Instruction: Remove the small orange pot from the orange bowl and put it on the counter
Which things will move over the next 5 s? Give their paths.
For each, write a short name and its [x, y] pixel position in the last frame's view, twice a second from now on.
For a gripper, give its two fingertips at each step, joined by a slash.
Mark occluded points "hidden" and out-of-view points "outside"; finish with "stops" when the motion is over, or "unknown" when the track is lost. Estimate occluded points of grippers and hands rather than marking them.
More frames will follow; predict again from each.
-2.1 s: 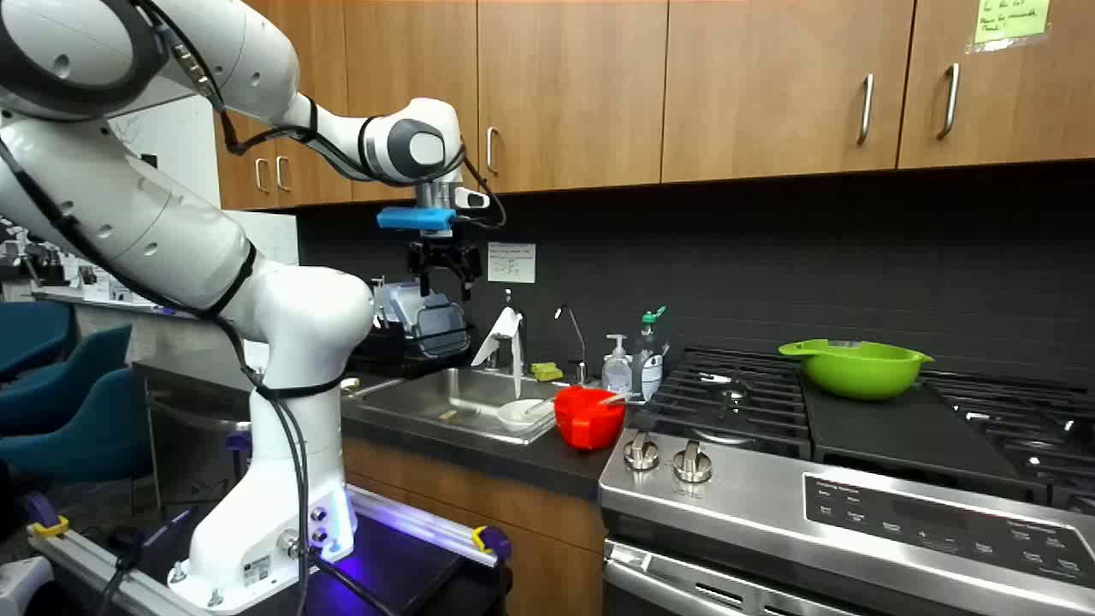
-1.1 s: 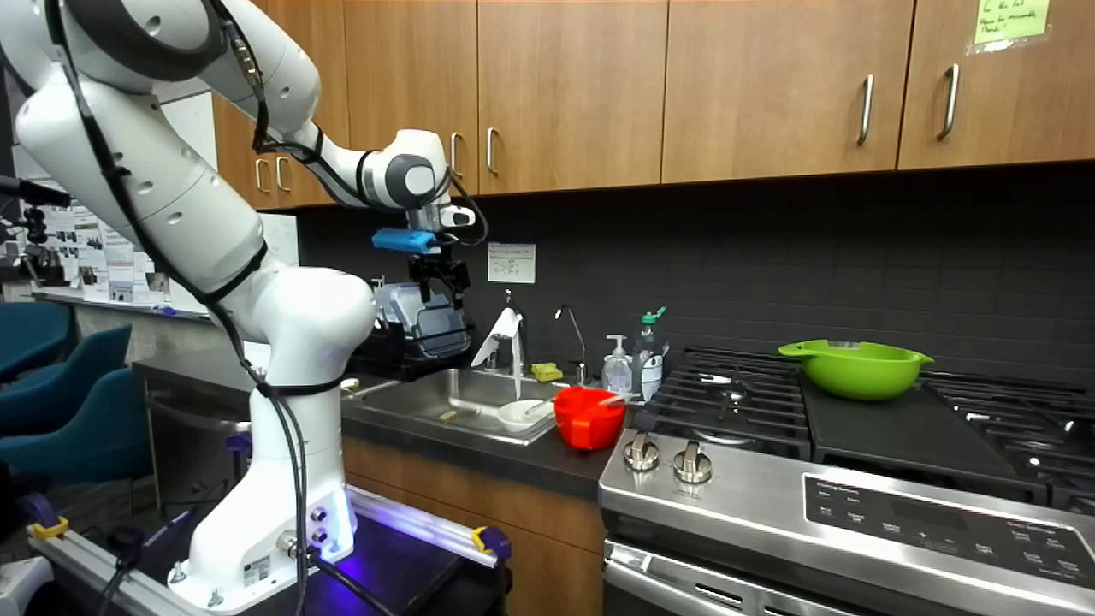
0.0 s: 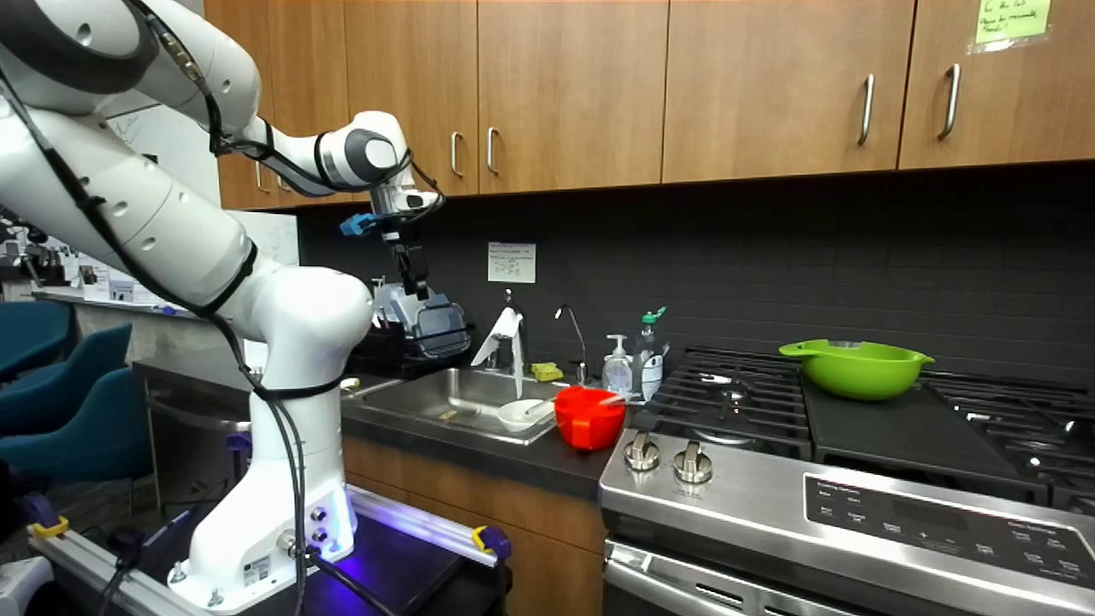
gripper: [424, 298]/[413, 293] [437, 302]/[434, 295] [442, 302]/[443, 294] [454, 304]/[455, 296] [471, 311]/[475, 301] [484, 324]/[488, 313] [498, 325]/[505, 312] [504, 326]/[504, 313] [488, 328]/[476, 316] [500, 346]/[485, 333] [503, 364]/[489, 351]

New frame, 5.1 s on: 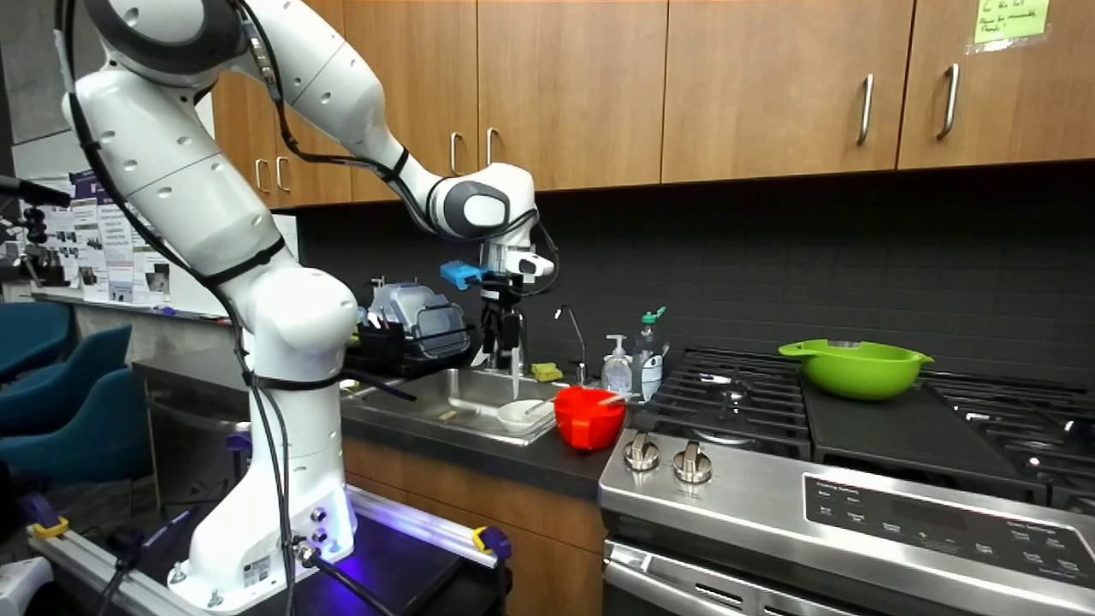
gripper: [504, 367]/[490, 353] [509, 378]/[495, 363] [516, 388]/[501, 371] [525, 409]/[509, 391] [541, 409]/[524, 391] [550, 400]/[531, 383] [550, 401]/[530, 384] [549, 402]/[530, 386] [544, 417]/[528, 398] [545, 425]/[529, 405] [552, 416]/[537, 400]

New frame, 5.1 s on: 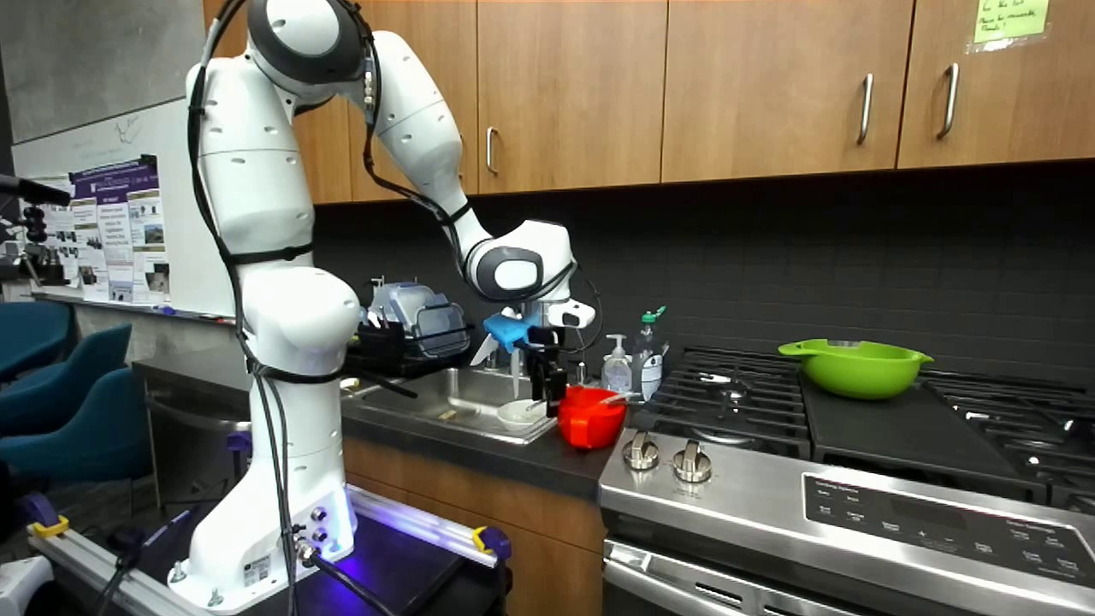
small orange pot: [573, 404] [575, 395] [575, 383] [578, 373] [575, 344] [553, 322] [552, 315] [551, 318] [547, 318] [558, 317] [572, 317]
gripper: [553, 414]/[539, 399] [554, 403]/[549, 399] [553, 399]/[553, 399] [559, 390]/[559, 390] [557, 361]/[557, 361] [535, 340]/[534, 340] [534, 333]/[534, 333] [536, 335]/[536, 334] [526, 338]/[526, 338] [539, 334]/[539, 334] [555, 334]/[555, 334]

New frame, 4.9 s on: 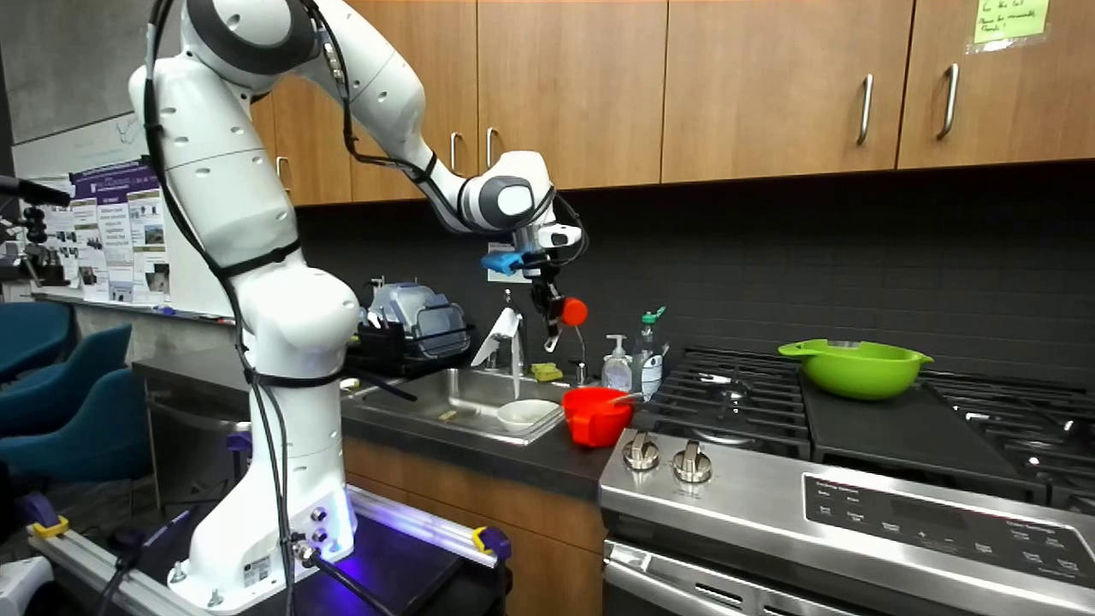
small orange pot: [571, 315] [578, 331] [582, 342] [587, 353] [590, 361] hidden hidden hidden hidden hidden hidden
gripper: [554, 334]/[553, 334] [559, 347]/[558, 347] [560, 354]/[560, 354] [566, 360]/[566, 360] [572, 370]/[569, 368] [580, 373]/[567, 364] [579, 365]/[560, 353] [544, 353]/[526, 343] [506, 349]/[490, 340] [501, 325]/[482, 318] [496, 315]/[477, 309]

